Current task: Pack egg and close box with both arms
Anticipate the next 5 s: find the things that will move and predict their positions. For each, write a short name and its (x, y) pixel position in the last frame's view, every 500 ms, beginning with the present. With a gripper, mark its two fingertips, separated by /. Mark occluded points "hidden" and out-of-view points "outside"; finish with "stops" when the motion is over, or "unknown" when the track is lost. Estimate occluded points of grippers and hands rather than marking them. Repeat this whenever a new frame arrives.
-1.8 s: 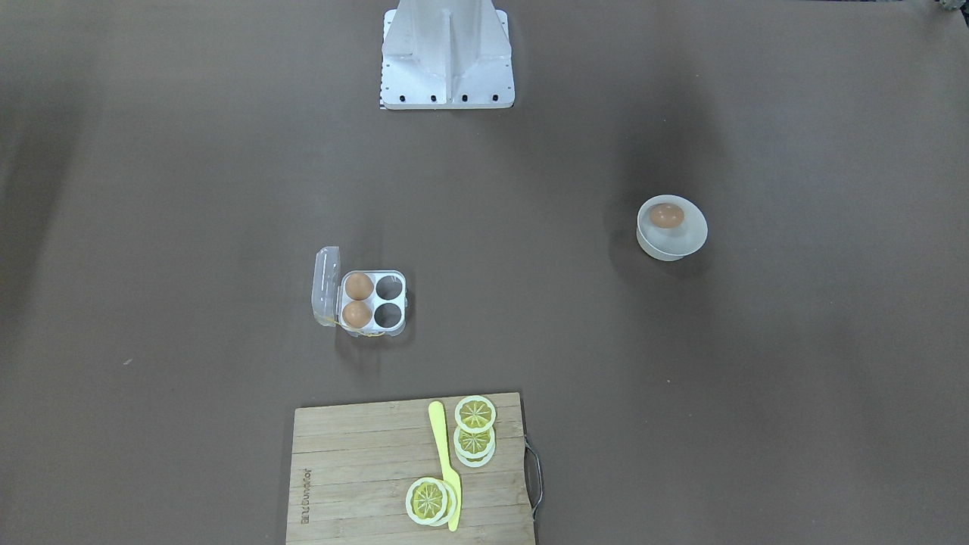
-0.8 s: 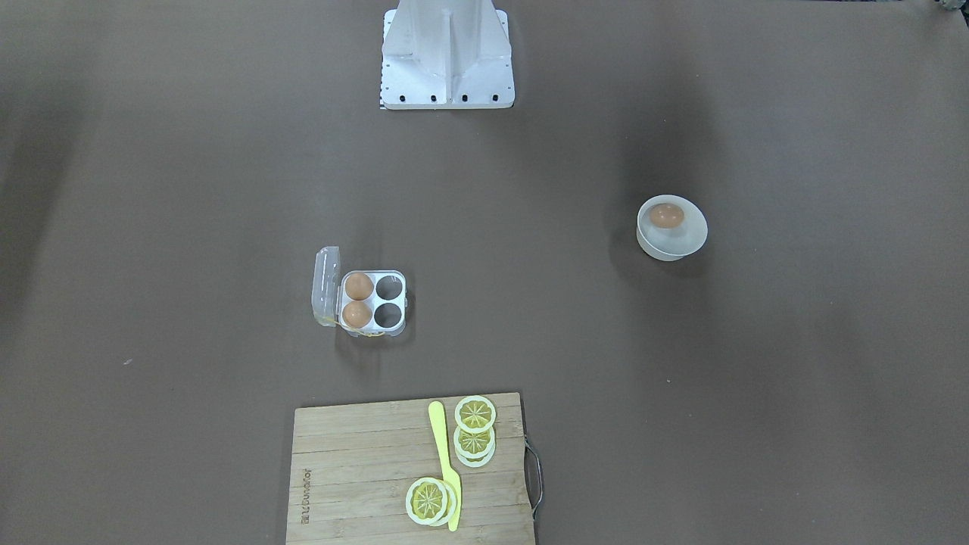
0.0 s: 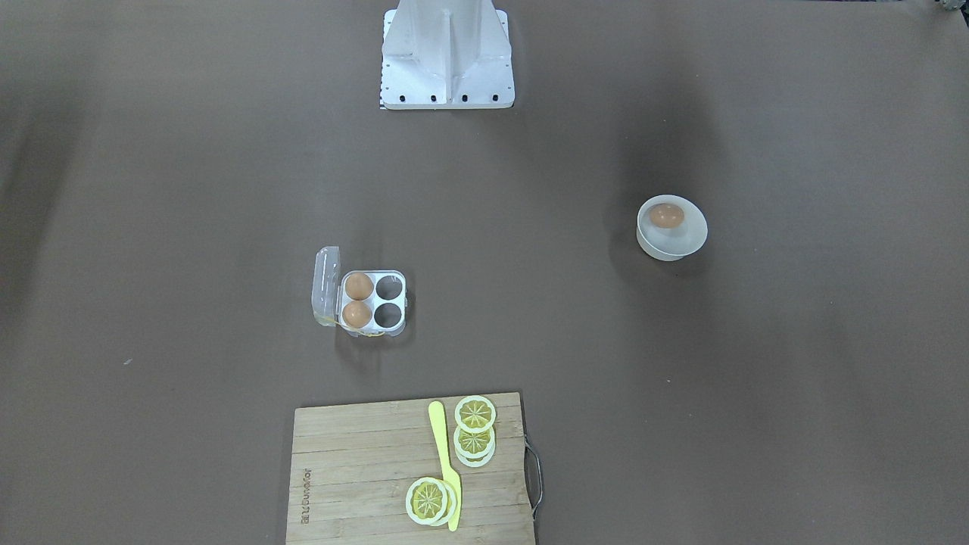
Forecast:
robot's left gripper: outside outside outside outside/(958, 144) (871, 222)/(823, 190) (795, 251)/(761, 214) (724, 243)/(701, 207) (696, 240)/(676, 206) (684, 237)/(664, 205) stops

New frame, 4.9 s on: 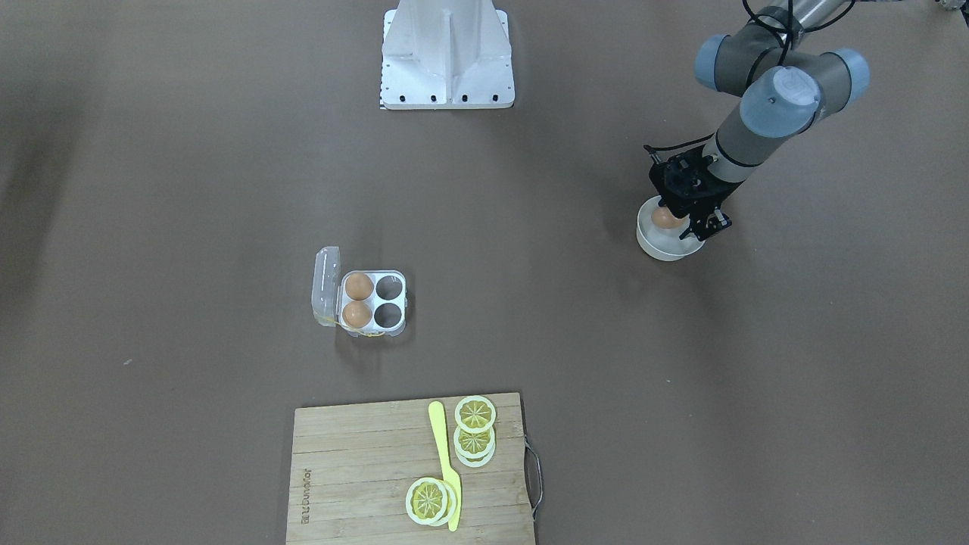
brown egg: (666, 216) (667, 217) (662, 220) (604, 237) (545, 254) (476, 254) (429, 254) (402, 260) (376, 267) (378, 275) (385, 282)
robot's left gripper: (682, 236)/(662, 205) (678, 234)/(660, 206) (675, 227)/(660, 208) (643, 238)/(624, 218) (568, 260)/(546, 239) (476, 265)/(454, 245) (427, 265)/(406, 246) (399, 273)/(378, 254) (384, 277)/(363, 258) (382, 282)/(362, 264) (387, 287)/(357, 259)

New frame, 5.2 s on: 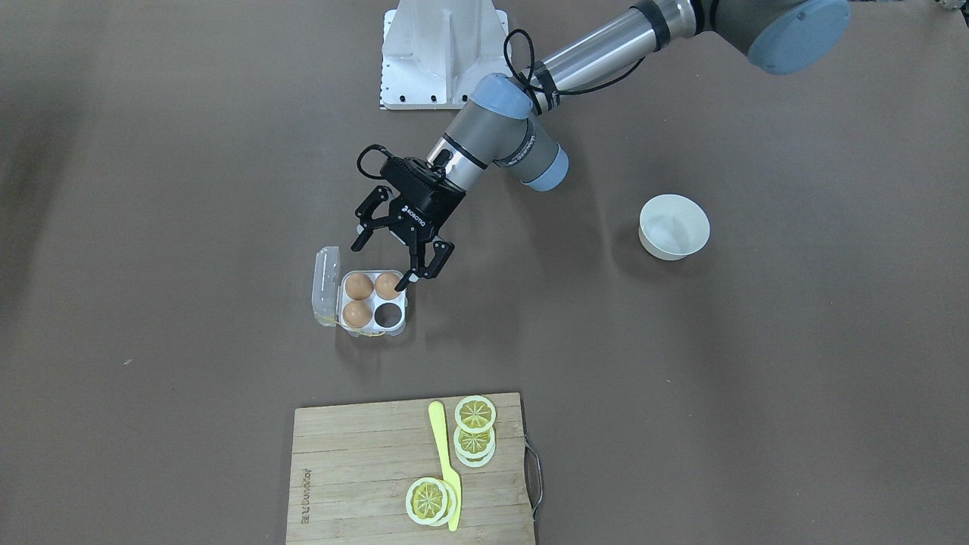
robot's left gripper: (392, 288)/(356, 254) (396, 297)/(353, 260) (497, 324)/(470, 308) (707, 307)/(692, 303) (912, 273)/(856, 263) outside/(928, 235) outside/(937, 226) outside/(938, 224) outside/(941, 221) outside/(942, 216) outside/(963, 209)
robot's right gripper: outside outside outside outside (23, 294)/outside (186, 303)/(140, 309) (278, 292)/(275, 292) (332, 288)/(332, 288) (356, 287)/(356, 287) (262, 289)/(262, 289) (6, 290)/(6, 290)

